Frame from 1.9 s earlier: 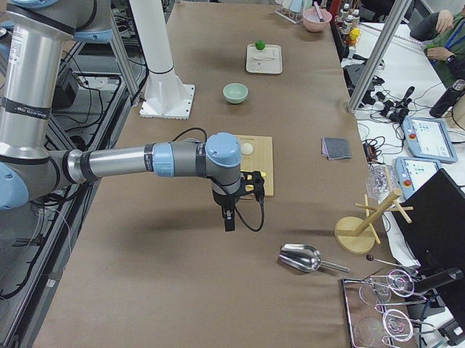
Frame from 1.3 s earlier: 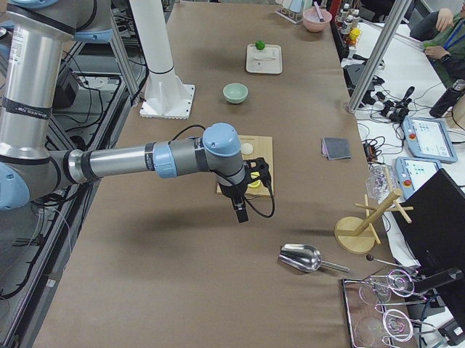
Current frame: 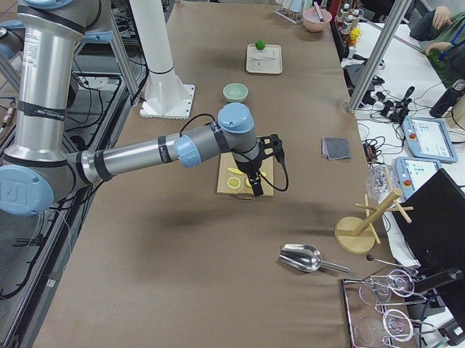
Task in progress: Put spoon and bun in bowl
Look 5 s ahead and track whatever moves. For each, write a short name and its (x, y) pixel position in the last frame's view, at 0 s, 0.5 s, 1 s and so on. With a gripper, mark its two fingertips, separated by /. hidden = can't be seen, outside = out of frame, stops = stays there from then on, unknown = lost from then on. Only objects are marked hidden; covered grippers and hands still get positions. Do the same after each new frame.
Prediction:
white spoon: (264, 58) (264, 58) (264, 58) (264, 58) (264, 58) (264, 58) (265, 57) (263, 61) (256, 74) (251, 80) (247, 86)
robot's left gripper: outside (272, 6)/(269, 11) (271, 25)/(270, 31) (270, 45)/(270, 50) (267, 53)/(267, 57) (266, 55)/(266, 59) (267, 56)/(266, 58) (267, 60)/(267, 61) (257, 75)/(257, 76) (247, 85)/(247, 86) (241, 88)/(242, 89)
robot's right gripper: (253, 172)/(259, 193) (256, 153)/(257, 172) (255, 144)/(253, 161) (253, 142)/(252, 158) stops

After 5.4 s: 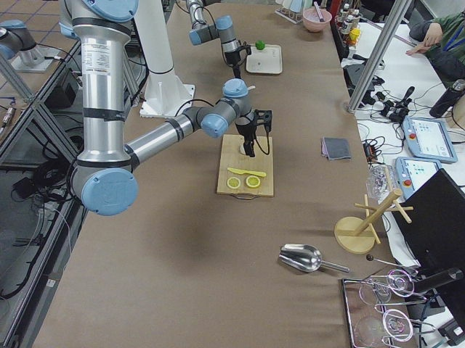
round white bun: (247, 149) (247, 149) (247, 149) (247, 149) (247, 148) (249, 130) (245, 114) (238, 101) (233, 91) stops
robot's left gripper: (241, 82)/(241, 86) (255, 56)/(253, 62) (265, 37)/(261, 44) (265, 35)/(262, 43) (265, 35)/(262, 43) (265, 36)/(262, 43) (265, 36)/(261, 44) (265, 38)/(262, 45) (266, 39)/(262, 46) stops
robot's right gripper: (254, 140)/(253, 156) (251, 136)/(250, 152) (246, 139)/(244, 152) (246, 141)/(245, 152) (246, 145)/(245, 150) (248, 130)/(248, 132) (242, 99)/(242, 100) (234, 83)/(234, 84) (234, 75)/(232, 82) (242, 68)/(239, 81) (258, 71)/(256, 85)

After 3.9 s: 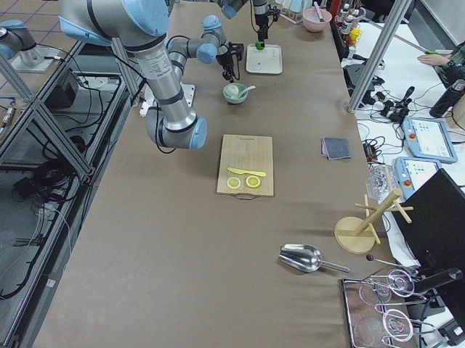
robot's left gripper: (266, 38)/(262, 46) (266, 39)/(262, 46) (268, 40)/(264, 48) (269, 40)/(265, 49) (264, 30)/(259, 38) (265, 2)/(261, 10) outside outside outside stops
robot's right gripper: (233, 77)/(232, 82) (239, 68)/(236, 81) (254, 69)/(252, 83) (272, 91)/(272, 106) (278, 141)/(284, 157) (258, 192)/(267, 212) (235, 229)/(241, 255) (230, 232)/(234, 259) (231, 223)/(235, 249) (227, 224)/(230, 251) (224, 224)/(226, 251)

